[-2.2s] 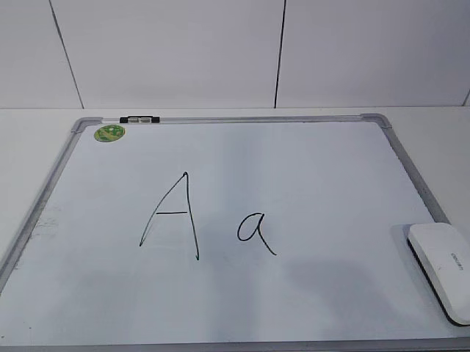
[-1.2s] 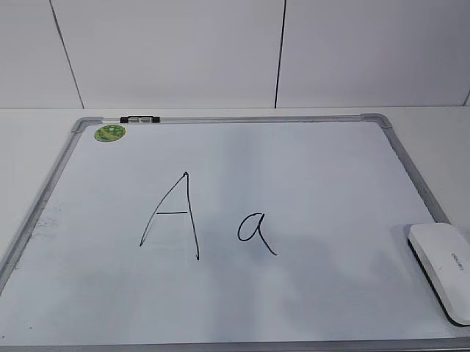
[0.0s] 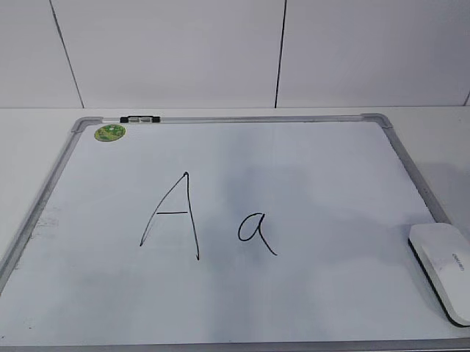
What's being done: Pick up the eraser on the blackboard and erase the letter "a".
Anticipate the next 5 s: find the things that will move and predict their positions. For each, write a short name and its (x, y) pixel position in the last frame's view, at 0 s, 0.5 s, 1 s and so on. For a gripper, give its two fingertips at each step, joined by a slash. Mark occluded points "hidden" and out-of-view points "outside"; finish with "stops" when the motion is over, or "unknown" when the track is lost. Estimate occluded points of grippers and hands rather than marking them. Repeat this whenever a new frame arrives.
white eraser: (445, 273) (445, 273) (445, 273) (445, 273) (445, 273) (445, 273) (445, 273) (446, 273) (446, 273) (445, 261) (430, 245)
robot's right gripper: outside outside (444, 290)/outside (442, 279)/outside (434, 284)/outside (428, 285)/outside (432, 284)/outside (436, 284)/outside (435, 284)/outside (436, 283)/outside (423, 255)/(468, 252)

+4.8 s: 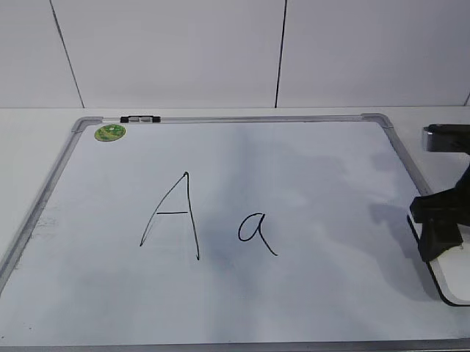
white eraser: (444, 253) (403, 228) (388, 222) (393, 227) (392, 230) (405, 236) (403, 233) (400, 231) (399, 230) (397, 228) (370, 215)
robot's left gripper: outside outside outside outside outside outside (13, 167)/(34, 165) (40, 183)/(57, 182) (47, 200)/(62, 199) (55, 198)/(56, 198) (56, 198)/(57, 198)
robot's right gripper: (435, 264)/outside (381, 234)/(424, 224) (365, 232)/(407, 215) (370, 238)/(413, 220) (368, 239)/(411, 221) (385, 249)/(428, 229) (381, 243)/(423, 223) (378, 241)/(420, 221) (377, 240)/(420, 221) (377, 239)/(419, 220) (356, 221)/(396, 203)

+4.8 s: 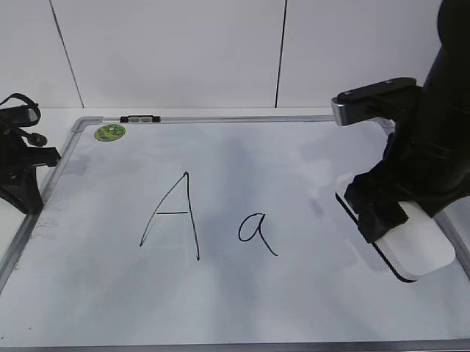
white eraser: (395, 226) (344, 203) (303, 213) (288, 226) (273, 238) (265, 244) (275, 235) (291, 218) (328, 171) (377, 134) (435, 146)
robot's right gripper: (374, 237)/(416, 218) (321, 200)/(359, 185) (282, 218)/(315, 202) (272, 233)/(304, 216) (249, 249)/(280, 227) (243, 253)/(274, 229) (256, 243)/(288, 223) (277, 229)/(310, 212) (298, 179)/(335, 164) (347, 130)/(391, 118) (420, 158)/(467, 150)

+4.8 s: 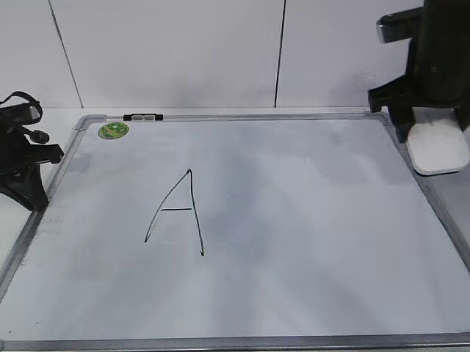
white eraser: (433, 137) (436, 160) (434, 184) (429, 203) (430, 206) (427, 210) (426, 211) (424, 211) stops
robot's left gripper: (60, 196)/(61, 196) (61, 196)/(62, 196) (61, 196)/(62, 196) (61, 196)/(62, 196) (61, 196)/(62, 196) (61, 196)/(62, 196) (61, 196)/(62, 196) (61, 196)/(62, 196) (61, 196)/(62, 196) (61, 196)/(62, 196) (48, 194)/(64, 192)
robot's right gripper: (407, 135)/(455, 126) (424, 170)/(469, 164) (416, 188)/(459, 183) (413, 206)/(455, 202) (416, 210)/(457, 207) (413, 215)/(453, 213) (410, 213)/(451, 210) (408, 217)/(447, 214) (405, 218)/(449, 214) (401, 211)/(450, 207) (400, 201)/(448, 197)

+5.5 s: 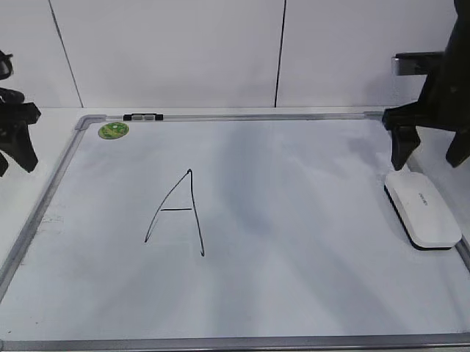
robot's left gripper: (31, 160)/(55, 156) (1, 105)/(28, 100) outside outside outside stops
robot's right gripper: (404, 169)/(455, 166) (439, 104)/outside outside outside outside stops

